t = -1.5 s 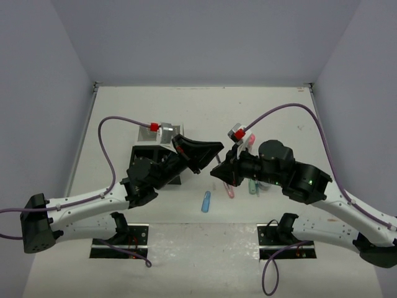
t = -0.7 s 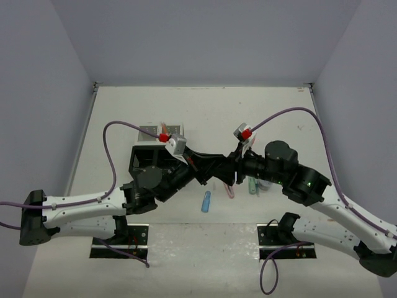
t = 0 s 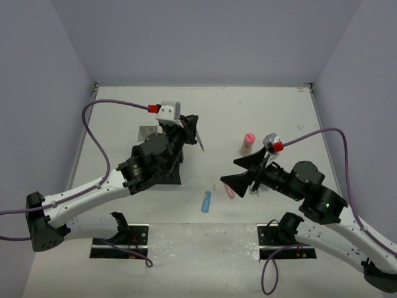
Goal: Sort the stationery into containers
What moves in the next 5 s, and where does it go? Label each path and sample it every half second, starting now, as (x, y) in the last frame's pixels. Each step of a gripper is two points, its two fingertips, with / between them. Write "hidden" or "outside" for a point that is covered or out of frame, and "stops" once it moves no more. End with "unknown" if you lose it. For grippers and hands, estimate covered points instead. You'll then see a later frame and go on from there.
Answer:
green pen: (198, 138) hidden hidden hidden (169, 131) stops
robot's left gripper: (196, 116)/(197, 116) (161, 98)/(163, 98) (157, 115)/(175, 112) (172, 123)/(196, 122) (185, 153)/(208, 159) (175, 158)/(198, 165) (174, 162)/(197, 169) stops
robot's right gripper: (221, 176)/(233, 160) (226, 184)/(238, 171) (222, 183)/(236, 172) (236, 169)/(256, 169) (252, 171)/(258, 172) (253, 166)/(258, 166) (252, 166)/(257, 166) (251, 168)/(256, 168) (248, 168)/(253, 169) (252, 186)/(255, 186) (253, 186)/(257, 187)

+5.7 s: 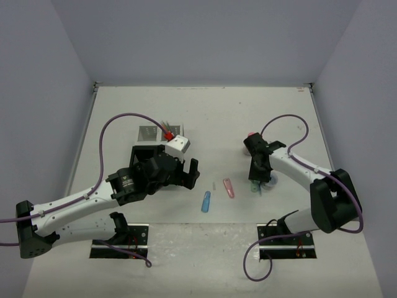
blue pen: (259, 180) (259, 180) (258, 180) (253, 179) (255, 179) (260, 180) (261, 181) (261, 181) (261, 180) (260, 176) (258, 169)
green translucent correction tape: (254, 183) (253, 183) (249, 183) (247, 183) (245, 182) (242, 181) stops
robot's left gripper: (178, 163)/(199, 173) (178, 163)/(199, 174) (178, 164)/(199, 174) (178, 164)/(199, 174) (177, 163)/(198, 173) (186, 167)/(207, 175) (186, 165)/(207, 172) (178, 161)/(199, 168) (177, 163)/(198, 170) (176, 162)/(197, 169) (187, 169)/(209, 171)
robot's right gripper: (255, 181)/(261, 183) (257, 181)/(262, 182) (255, 179)/(260, 179) (251, 178)/(254, 178) (251, 178)/(251, 178) (253, 172)/(253, 172) (253, 176)/(261, 178) (258, 179)/(264, 182) (260, 181)/(265, 182) (260, 179)/(262, 180) (257, 164)/(259, 165)

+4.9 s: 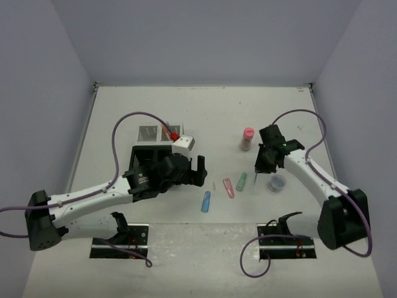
blue pen: (257, 170) (259, 167) (259, 168) (257, 169) (254, 171) (247, 176) (240, 181) (232, 187) stops
clear pen cap: (214, 186) (214, 186) (214, 186) hidden hidden hidden (224, 154) (232, 158) (235, 159) stops
robot's left gripper: (184, 166)/(206, 172) (198, 171)/(216, 170) (205, 175)/(216, 175) (211, 182)/(218, 182) (212, 184)/(214, 184) (214, 182)/(214, 182) (223, 146)/(223, 146) (231, 153)/(232, 153) (235, 155)/(235, 155) stops
robot's right gripper: (257, 171)/(259, 171) (260, 167)/(261, 167) (258, 169)/(260, 169) (257, 170)/(258, 170) (256, 171)/(258, 171) (252, 172)/(254, 172) (234, 186)/(234, 185) (231, 190)/(231, 189) stops

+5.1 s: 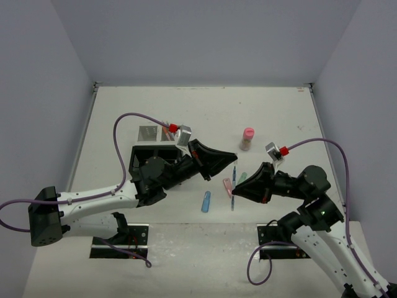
blue pen: (233, 188) (234, 186) (235, 182) (237, 176) (238, 173) (235, 172) (233, 172) (231, 171) (230, 172) (231, 170) (228, 165)
clear pen cap: (236, 160) (236, 160) (237, 160) (237, 156) (238, 154) (236, 153) (235, 152) (233, 152) (231, 152) (231, 151) hidden
robot's left gripper: (236, 155)/(236, 155) (236, 155)/(236, 155) (238, 156)/(238, 156) (238, 154)/(238, 154) (239, 154)/(243, 159) (244, 160)/(244, 161) (241, 158)/(241, 158) (233, 143)/(241, 152) (236, 145)/(238, 148) (239, 147)/(239, 148) (234, 142)/(234, 142)
robot's right gripper: (233, 190)/(233, 189) (233, 188)/(234, 187) (234, 183)/(234, 182) (237, 178)/(237, 177) (236, 176)/(237, 175) (233, 176)/(234, 171) (227, 174)/(227, 173) (225, 175)/(225, 175) (223, 177)/(223, 176) (225, 175)/(225, 174) (222, 168)/(222, 167)

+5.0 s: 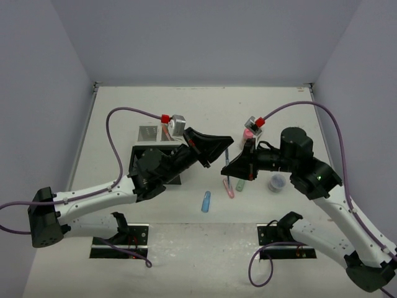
blue pen: (228, 165) (222, 164) (220, 158) (205, 143) hidden hidden hidden hidden hidden hidden (171, 131)
green translucent correction tape: (241, 181) (241, 181) (241, 181) (241, 181) hidden hidden (241, 181) (240, 181) (240, 181) (228, 172) (219, 174)
robot's left gripper: (234, 142)/(234, 142) (227, 141)/(227, 141) (221, 141)/(221, 141) (199, 119)/(199, 119) (166, 102)/(166, 102) (161, 119)/(164, 119) (148, 129)/(170, 122) (151, 133)/(173, 128) (154, 137)/(175, 133) (188, 146)/(207, 149) (213, 155)/(228, 159)
robot's right gripper: (222, 168)/(222, 168) (218, 169)/(218, 168) (212, 159)/(218, 151) (215, 165)/(223, 156) (226, 182)/(233, 170) (223, 183)/(233, 174) (235, 173)/(254, 177) (239, 180)/(250, 183) (237, 179)/(241, 180) (224, 171)/(229, 171) (215, 175)/(219, 173)

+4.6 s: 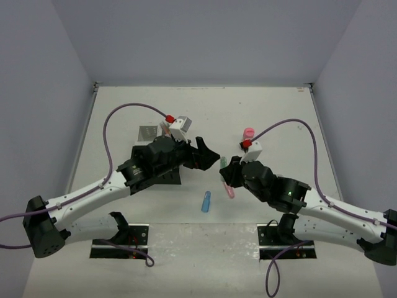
robot's left gripper: (201, 151)/(218, 155) (214, 156)/(228, 159) (222, 156)/(223, 157) (152, 119)/(154, 118) (120, 115)/(121, 114) (135, 119)/(137, 119) (134, 127)/(154, 118) (140, 120)/(161, 116) (157, 137)/(177, 137) (164, 141)/(183, 142) (176, 143)/(194, 145)
robot's right gripper: (222, 170)/(226, 169) (216, 172)/(220, 171) (215, 166)/(220, 165) (218, 174)/(239, 168) (228, 178)/(247, 173) (227, 183)/(247, 178) (220, 187)/(240, 183) (224, 187)/(233, 185) (223, 188)/(227, 187) (222, 190)/(230, 189) (222, 185)/(226, 184)

